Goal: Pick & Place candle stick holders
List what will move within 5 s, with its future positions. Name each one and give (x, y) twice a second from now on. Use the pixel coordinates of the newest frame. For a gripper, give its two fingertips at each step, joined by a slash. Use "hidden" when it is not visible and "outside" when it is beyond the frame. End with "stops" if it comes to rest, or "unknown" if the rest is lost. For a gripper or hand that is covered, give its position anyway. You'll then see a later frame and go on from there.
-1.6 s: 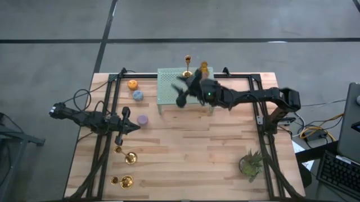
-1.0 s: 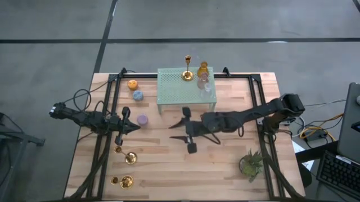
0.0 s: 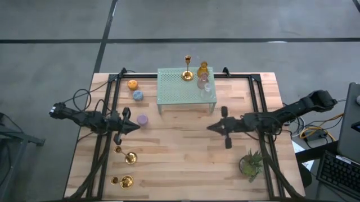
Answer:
tall gold candlestick holder: (127, 155) (127, 155) (127, 155) (127, 155) (127, 155) (127, 156) (128, 157) (128, 155) (130, 153) (138, 148) (149, 134)
robot's left gripper: (140, 127)/(140, 127) (134, 136)/(134, 136) (126, 139)/(126, 139) (119, 150)/(119, 150) (124, 157)/(123, 159) (124, 156)/(123, 159) (127, 156)/(126, 159) (128, 155)/(127, 158) (132, 151)/(132, 154) (137, 149)/(137, 149) (150, 133)/(151, 134)
robot's right gripper: (207, 128)/(207, 128) (216, 124)/(216, 124) stops

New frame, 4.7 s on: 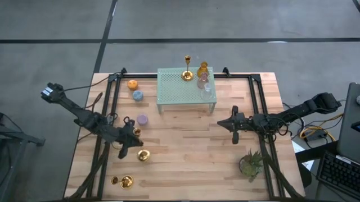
tall gold candlestick holder: (141, 146) (154, 126) (167, 107) (179, 87) (185, 77) (190, 74) stops
robot's left gripper: (143, 144)/(142, 145) (156, 128)/(156, 129) (168, 108)/(168, 109) (178, 82)/(178, 82) (190, 73)/(191, 74) (191, 71)/(192, 72) (190, 68)/(191, 69) (189, 69)/(190, 69) (187, 68)/(190, 72) (179, 73)/(182, 79) (161, 97)/(162, 104)

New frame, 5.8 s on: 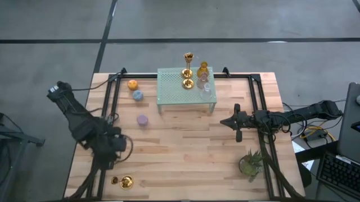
short gold candlestick holder: (123, 181) (123, 181) (123, 181) (123, 181) (123, 181) (128, 172) (133, 162) (141, 145) (159, 106) (171, 89) (179, 86)
robot's left gripper: (123, 150)/(121, 157) (113, 168)/(111, 176) (119, 180)/(117, 188) (122, 179)/(120, 187) (120, 180)/(119, 188) (121, 181)/(121, 184) (127, 173)/(127, 176) (143, 143)/(144, 146) (159, 97)/(160, 100) (170, 81)/(171, 83) (179, 78)/(180, 81)

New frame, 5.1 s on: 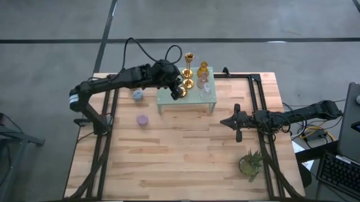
robot's left gripper: (179, 79)/(181, 81) (179, 78)/(181, 82) (179, 75)/(182, 81) (176, 78)/(179, 84) (176, 80)/(179, 85) (176, 83)/(178, 87) (178, 81)/(181, 85) (178, 80)/(180, 84) (176, 84)/(178, 88) (177, 81)/(179, 85) (177, 77)/(179, 82)

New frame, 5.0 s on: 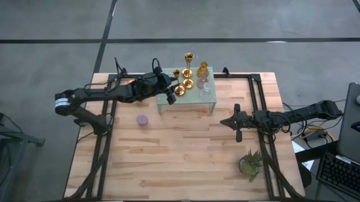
short gold candlestick holder: (178, 84) (178, 84) (182, 85) (185, 86) stops
robot's left gripper: (177, 77)/(179, 82) (179, 79)/(179, 80) (182, 80)/(182, 81) (185, 80)/(186, 81) (187, 81)/(187, 82) (188, 83)/(188, 84) (187, 82)/(188, 83) (186, 82)/(188, 85) (176, 89)/(178, 94) (157, 101)/(160, 106) (151, 111)/(154, 116)

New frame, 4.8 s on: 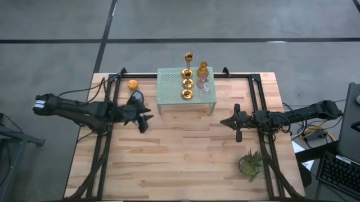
robot's left gripper: (152, 110)/(154, 115) (150, 113)/(152, 118) (148, 111)/(151, 115) (146, 108)/(153, 117) (140, 109)/(148, 117) (139, 111)/(147, 118) (141, 113)/(149, 121) stops

